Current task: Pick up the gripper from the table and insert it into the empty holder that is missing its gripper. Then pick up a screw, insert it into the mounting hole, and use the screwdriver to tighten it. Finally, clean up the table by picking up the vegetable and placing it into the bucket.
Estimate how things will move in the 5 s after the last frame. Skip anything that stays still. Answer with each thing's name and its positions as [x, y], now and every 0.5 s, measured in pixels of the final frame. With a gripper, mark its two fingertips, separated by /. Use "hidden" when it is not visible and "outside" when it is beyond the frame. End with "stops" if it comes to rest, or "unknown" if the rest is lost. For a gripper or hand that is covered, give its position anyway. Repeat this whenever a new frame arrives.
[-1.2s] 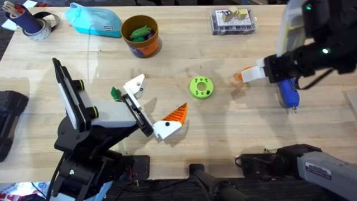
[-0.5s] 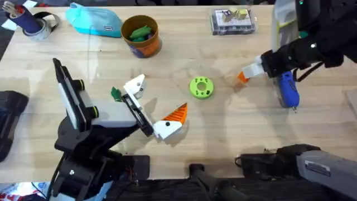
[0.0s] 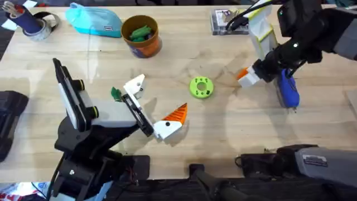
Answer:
orange gripper finger: [249, 72] [251, 66] [253, 61] [220, 66] [180, 80] [170, 79] [160, 81] [154, 83] [152, 82] [150, 82] [148, 82]
robot's left gripper: [166, 80]/[187, 104] [166, 80]/[187, 104] [166, 80]/[187, 104] [166, 80]/[187, 104] [166, 80]/[187, 104] [166, 80]/[187, 104] [165, 79]/[186, 102] [165, 79]/[185, 102] [163, 78]/[184, 99] [160, 77]/[182, 96] [163, 78]/[184, 100]
robot's right gripper: [243, 81]/[258, 68] [248, 75]/[252, 71] [251, 62]/[251, 62] [223, 56]/[223, 56] [186, 78]/[186, 78] [175, 78]/[175, 78] [164, 77]/[164, 77] [160, 79]/[160, 79] [150, 78]/[150, 78] [145, 77]/[145, 77] [137, 78]/[142, 82]

